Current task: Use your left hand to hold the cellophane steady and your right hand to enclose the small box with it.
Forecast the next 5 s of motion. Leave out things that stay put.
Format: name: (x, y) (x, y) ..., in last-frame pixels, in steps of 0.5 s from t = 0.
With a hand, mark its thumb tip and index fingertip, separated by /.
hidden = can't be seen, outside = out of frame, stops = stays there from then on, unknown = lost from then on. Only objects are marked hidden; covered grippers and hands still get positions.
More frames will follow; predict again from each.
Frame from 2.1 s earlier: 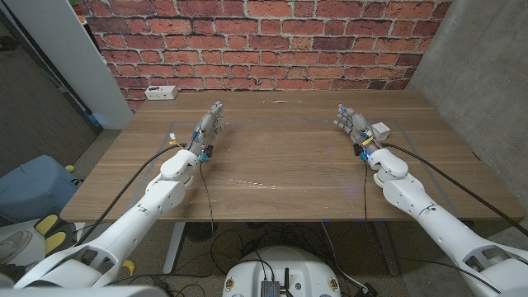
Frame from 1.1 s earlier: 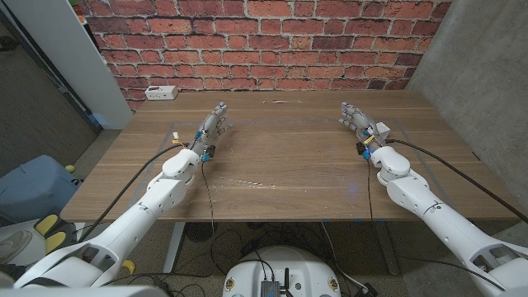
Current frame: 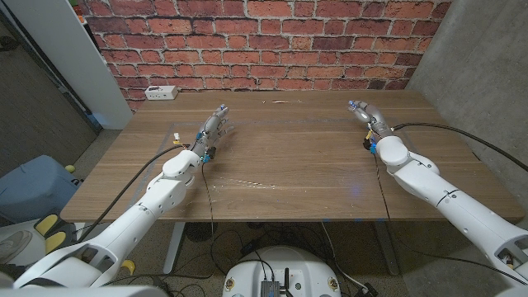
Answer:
small white box: (380, 131) hidden hidden hidden hidden hidden hidden hidden hidden hidden (355, 118)
right robot hand: (350, 108)/(351, 102) (353, 108)/(356, 102) (358, 110)/(361, 105) (362, 115)/(366, 108) (365, 120)/(371, 113) (368, 124)/(376, 117) (370, 128)/(379, 122) (369, 130)/(379, 122) (367, 130)/(378, 121) (360, 125)/(368, 116) (348, 120)/(353, 110)

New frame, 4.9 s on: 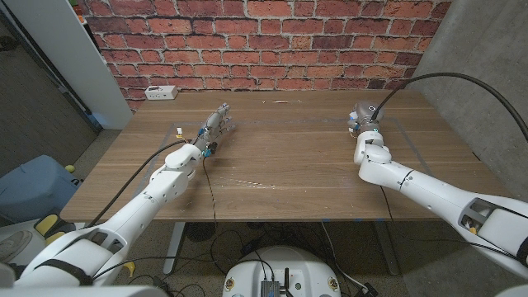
small white box: (358, 119) (345, 117) (334, 116) (325, 118) (316, 120) (307, 123) (299, 127) (290, 132) (285, 138) (280, 144) (278, 149)
left robot hand: (224, 111)/(226, 103) (223, 112)/(226, 104) (221, 114)/(226, 106) (220, 116)/(226, 106) (219, 116)/(225, 107) (218, 118)/(225, 108) (217, 119)/(225, 109) (216, 119)/(225, 109) (216, 121)/(225, 110) stops
right robot hand: (351, 120)/(356, 110) (338, 118)/(342, 109) (328, 116)/(330, 107) (318, 118)/(319, 109) (309, 120)/(310, 111) (300, 123)/(299, 114) (291, 127)/(290, 118) (283, 133)/(281, 123) (277, 140)/(275, 130) (273, 147)/(269, 137) (270, 151)/(267, 144)

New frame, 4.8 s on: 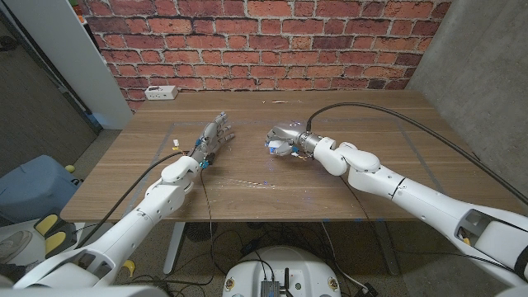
left robot hand: (214, 123)/(224, 112) (214, 124)/(223, 113) (214, 124)/(223, 113) (216, 123)/(223, 112) (217, 122)/(223, 112) (227, 119)/(226, 111) (237, 121)/(229, 112) (241, 129)/(233, 117) (246, 137)/(237, 123) (249, 146)/(241, 129) (252, 155)/(244, 137)
right robot hand: (271, 150)/(267, 142) (270, 153)/(267, 146) (269, 153)/(262, 146) (268, 153)/(263, 141) (268, 153)/(264, 135) (270, 151)/(269, 130) (276, 150)/(276, 128) (282, 152)/(283, 130) (288, 156)/(291, 135) (294, 161)/(298, 140) (300, 168)/(304, 147)

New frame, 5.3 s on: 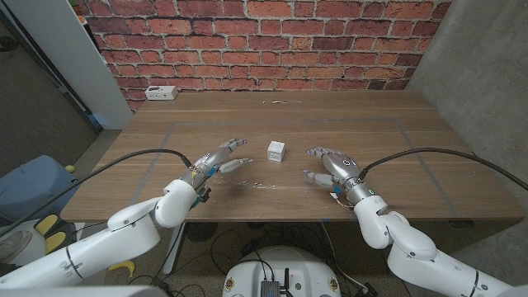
left robot hand: (253, 160)/(247, 141) (253, 169)/(249, 150) (251, 179)/(249, 161) (248, 189)/(247, 169) (244, 198)/(243, 175) (237, 205)/(239, 181) (234, 199)/(234, 178) (234, 191)/(230, 173) (233, 190)/(230, 175) (232, 188)/(231, 176) (234, 189)/(233, 170)
right robot hand: (304, 172)/(307, 152) (309, 178)/(313, 160) (315, 184)/(319, 165) (320, 190)/(323, 170) (323, 193)/(327, 173) (323, 194)/(328, 174) (323, 194)/(328, 174) (322, 194)/(327, 175) stops

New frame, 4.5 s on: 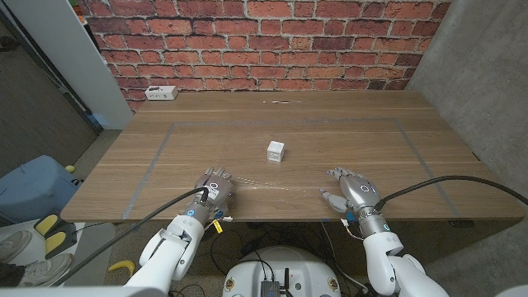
left robot hand: (232, 188)/(231, 176) (234, 189)/(233, 170) (237, 190)/(234, 164) (237, 189)/(234, 162) (234, 187)/(231, 168) (231, 184)/(228, 174) (230, 183)/(229, 175) (229, 183)/(230, 175) (233, 183)/(233, 175) (237, 183)/(237, 175) (239, 179)/(239, 169)
right robot hand: (320, 190)/(327, 172) (320, 190)/(328, 173) (320, 191)/(329, 174) (320, 191)/(329, 174) (318, 191)/(328, 173) (317, 190)/(327, 173) (318, 189)/(327, 172) (318, 187)/(327, 171) (318, 188)/(328, 170) (317, 187)/(330, 164) (318, 183)/(331, 154)

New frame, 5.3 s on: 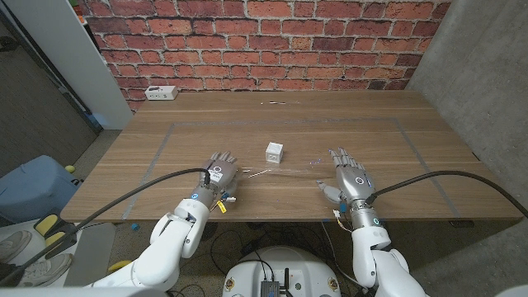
left robot hand: (239, 172)/(237, 158) (239, 161)/(239, 143) (242, 156)/(244, 138) (239, 148)/(240, 129) (238, 137)/(237, 117) (238, 125)/(237, 108) (239, 123)/(238, 106) (243, 122)/(242, 104) (245, 122)/(243, 105) stops
right robot hand: (318, 181)/(330, 150) (318, 183)/(322, 150) (312, 175)/(318, 143) (305, 170)/(310, 143) (302, 168)/(305, 148) (301, 167)/(300, 153) (299, 157)/(305, 131) (300, 153)/(300, 137) (294, 152)/(291, 138) (289, 155)/(284, 143) (284, 161)/(282, 145)

